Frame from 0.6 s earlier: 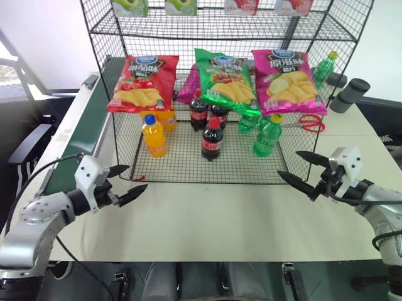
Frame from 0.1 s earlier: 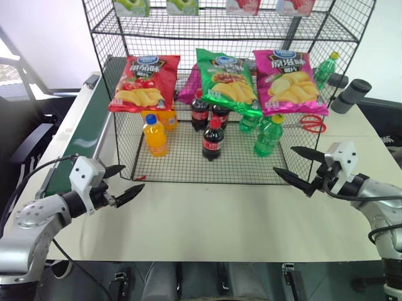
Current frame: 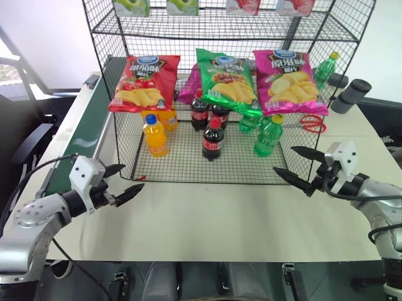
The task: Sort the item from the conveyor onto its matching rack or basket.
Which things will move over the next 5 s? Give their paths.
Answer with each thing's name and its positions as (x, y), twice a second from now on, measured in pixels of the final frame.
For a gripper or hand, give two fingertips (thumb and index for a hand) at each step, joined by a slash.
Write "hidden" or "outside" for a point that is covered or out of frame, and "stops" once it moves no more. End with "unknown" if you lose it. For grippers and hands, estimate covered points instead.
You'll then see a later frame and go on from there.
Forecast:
cola bottle with red cap: (212, 140) (212, 140) (212, 140) (210, 143) (166, 127) (40, 23) (105, 46) (104, 58) (99, 64) (94, 72) (89, 80)
left gripper: (126, 165)/(144, 184) (126, 163)/(144, 182) (126, 161)/(144, 180) (126, 160)/(145, 179) (126, 159)/(145, 179) (122, 161)/(142, 177) (104, 153)/(128, 163) (71, 149)/(102, 151) (67, 154)/(99, 154) (65, 154)/(96, 154) (63, 154)/(95, 152)
right gripper: (290, 147)/(273, 167) (289, 144)/(272, 164) (288, 141)/(270, 162) (286, 140)/(268, 161) (284, 143)/(266, 163) (277, 144)/(260, 164) (263, 142)/(244, 160) (253, 136)/(233, 154) (239, 145)/(220, 164) (232, 145)/(215, 165) (227, 142)/(209, 163)
human hand: outside outside (210, 117)/(219, 122) (213, 120)/(222, 123) (197, 129)/(205, 133) outside (77, 26)/(90, 23) (38, 33)/(50, 29) outside outside outside

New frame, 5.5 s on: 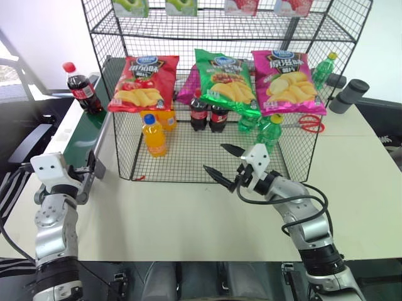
cola bottle with red cap: (82, 90) (78, 99) (70, 112) (63, 124) (57, 136) (51, 147) (95, 126) (177, 160) (193, 167) (195, 166) (209, 149)
left gripper: (59, 152)/(92, 149) (57, 152)/(89, 149) (53, 151)/(86, 147) (50, 150)/(82, 148) (48, 150)/(77, 150) (45, 150)/(73, 152) (97, 136)/(123, 145) (175, 164)/(192, 183) (192, 169)/(205, 192) (193, 169)/(207, 193) (170, 168)/(185, 191)
right gripper: (220, 144)/(203, 165) (217, 142)/(200, 164) (216, 143)/(199, 164) (215, 144)/(198, 165) (215, 144)/(198, 166) (215, 144)/(197, 166) (214, 143)/(201, 167) (201, 145)/(190, 171) (195, 154)/(184, 177) (196, 159)/(185, 176) (213, 141)/(199, 155)

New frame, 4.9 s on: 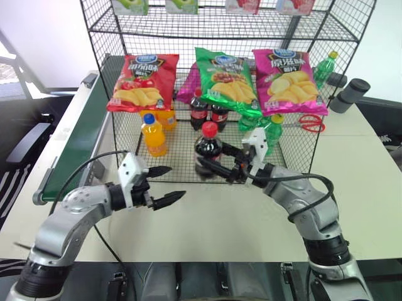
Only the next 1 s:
cola bottle with red cap: (208, 152) (214, 139) (214, 140)
left gripper: (172, 168)/(187, 191) (163, 169)/(179, 189) (166, 167)/(182, 187)
right gripper: (210, 143)/(197, 159) (221, 132)/(204, 141) (225, 132)/(202, 140)

